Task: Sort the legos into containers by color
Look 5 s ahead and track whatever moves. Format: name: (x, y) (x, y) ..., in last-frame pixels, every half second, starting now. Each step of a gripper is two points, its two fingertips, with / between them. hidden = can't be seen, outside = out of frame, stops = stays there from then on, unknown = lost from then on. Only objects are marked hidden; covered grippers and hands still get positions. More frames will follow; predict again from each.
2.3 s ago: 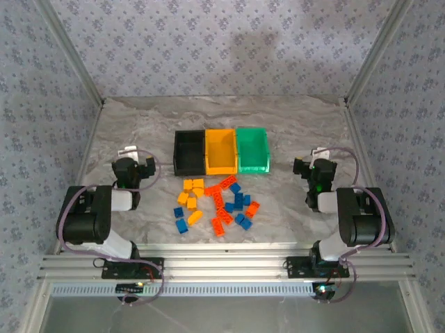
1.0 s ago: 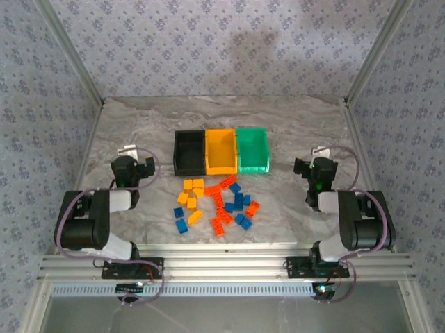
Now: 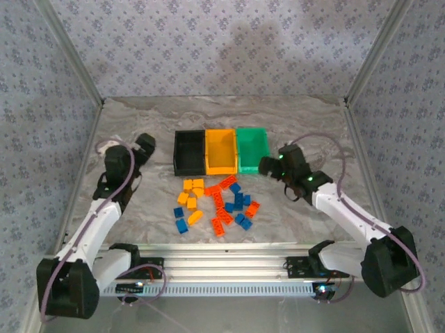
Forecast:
small blue lego brick: (247, 200) hidden hidden hidden hidden hidden (245, 149) stops
robot's left gripper: (135, 154)/(148, 137) (162, 177)/(179, 164) (162, 186)/(180, 173) (162, 187)/(180, 175) (164, 188)/(183, 176) (162, 193)/(182, 182) (158, 200)/(178, 190) (164, 219)/(182, 212) (172, 226)/(190, 222) (174, 226)/(186, 223) (167, 229)/(181, 225)
robot's right gripper: (266, 163)/(289, 170) (243, 196)/(257, 195) (244, 198)/(256, 197) (245, 197)/(252, 197) (248, 194)/(253, 193) (251, 148)/(257, 148) (244, 141)/(258, 142) (243, 159)/(260, 161) (245, 165)/(263, 167) (251, 165)/(268, 168) (254, 166)/(272, 169)

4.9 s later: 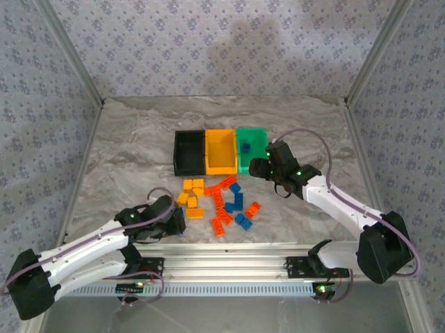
large blue lego brick: (179, 228) hidden hidden hidden hidden hidden (256, 154) stops
robot's left gripper: (167, 228)/(181, 225) (168, 230)/(181, 227) (190, 204)/(198, 203) (252, 137)/(260, 137) (251, 145)/(262, 145) (244, 141)/(267, 141) (200, 168)/(223, 169) (167, 199)/(189, 196) (165, 204)/(187, 199) stops
robot's right gripper: (254, 166)/(272, 169) (257, 167)/(275, 170) (263, 169)/(280, 173) (274, 179)/(292, 185) (278, 181)/(296, 187) (279, 182)/(298, 189) (257, 188)/(278, 192) (240, 193)/(257, 194) (250, 199)/(265, 206) (255, 208)/(263, 213) (242, 178)/(249, 179)

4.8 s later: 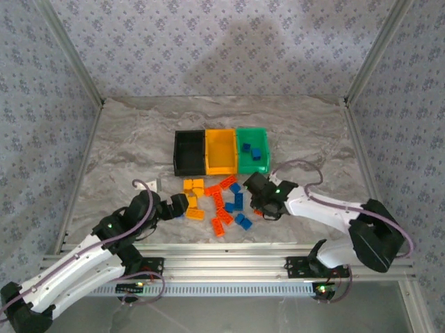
red-orange lego brick: (260, 209) hidden (213, 151) (218, 148) stops
long curved yellow lego brick: (195, 214) (195, 214) (195, 214) (195, 214) (195, 214) hidden hidden hidden hidden hidden (190, 155)
red-orange lego brick: (218, 227) (218, 227) (218, 227) (218, 227) (218, 227) (218, 227) (220, 233) (221, 239) stops
robot's left gripper: (163, 204)/(184, 198) (160, 208)/(182, 202) (156, 210)/(179, 204) (158, 210)/(181, 205) (174, 201)/(196, 200) (188, 208)/(211, 213) (186, 211)/(208, 216) (188, 213)/(203, 216) (190, 191)/(205, 193) (180, 150)/(194, 147) (179, 145)/(202, 140)
robot's right gripper: (257, 203)/(264, 206) (214, 156)/(221, 155) (210, 144)/(216, 144) (208, 144)/(226, 144) (222, 160)/(243, 161) (240, 173)/(261, 176) (245, 173)/(265, 176) (248, 173)/(268, 176) (250, 173)/(270, 178) (252, 176)/(272, 181) (241, 189)/(262, 192)

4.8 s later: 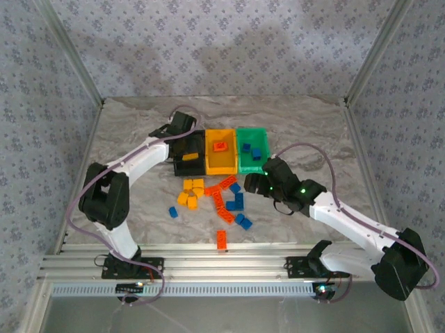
red-orange lego brick: (221, 240) (221, 240) (221, 240) (225, 236) (218, 170) (219, 157) (221, 160) hidden hidden hidden hidden
robot's left gripper: (178, 148)/(197, 145) (180, 150)/(204, 146) (161, 194)/(183, 187) (158, 200)/(181, 193) (157, 207)/(178, 199) (157, 210)/(179, 202) (163, 214)/(183, 209) (169, 213)/(179, 212) (172, 211)/(175, 211) (211, 172)/(215, 172) (251, 142)/(254, 142)
robot's right gripper: (249, 182)/(269, 186) (225, 216)/(245, 213) (212, 237)/(229, 230) (221, 235)/(228, 231) (213, 161)/(221, 160) (213, 142)/(226, 142) (211, 146)/(230, 146) (222, 158)/(242, 158) (231, 165)/(251, 165) (253, 177)/(272, 180) (265, 187)/(284, 192)

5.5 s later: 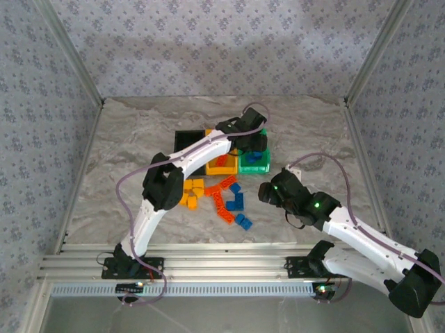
long blue lego brick: (239, 201) (239, 201) (239, 201) (242, 202) hidden hidden (245, 151) stops
robot's left gripper: (249, 144)/(261, 145) (235, 150)/(259, 152) (183, 197)/(206, 194) (170, 204)/(193, 198) (168, 208)/(191, 202) (167, 211)/(189, 205) (165, 212)/(188, 205) (168, 202)/(188, 198) (171, 195)/(183, 192) (169, 193)/(185, 189) (176, 195)/(184, 193)
robot's right gripper: (264, 189)/(285, 194) (248, 198)/(267, 199) (233, 196)/(249, 196) (237, 199)/(247, 200) (254, 190)/(260, 191) (250, 146)/(257, 147) (242, 139)/(259, 142) (242, 143)/(261, 147) (249, 153)/(268, 157) stops

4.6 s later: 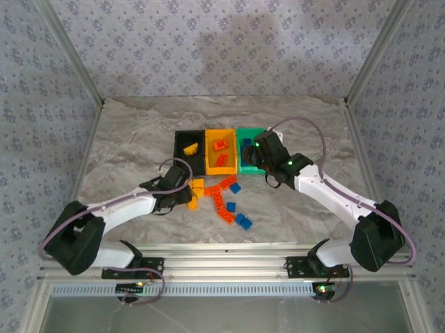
square yellow lego brick: (192, 203) (194, 203) (197, 203) (197, 203) (197, 203) hidden hidden hidden (196, 153) hidden (197, 146)
robot's left gripper: (170, 196)/(185, 193) (176, 194)/(183, 193) (184, 156)/(191, 155) (187, 143)/(202, 141) (192, 181)/(213, 180) (191, 202)/(210, 202) (192, 204)/(204, 204) (189, 191)/(196, 190) (188, 146)/(196, 145) (189, 141)/(213, 136) (177, 189)/(201, 186)
robot's right gripper: (249, 153)/(268, 157) (250, 151)/(269, 155) (254, 161)/(273, 166) (257, 170)/(276, 175) (261, 172)/(279, 177) (263, 173)/(281, 179) (263, 173)/(281, 179) (263, 172)/(281, 179) (265, 173)/(283, 180) (257, 182)/(276, 187) (226, 212)/(242, 207)

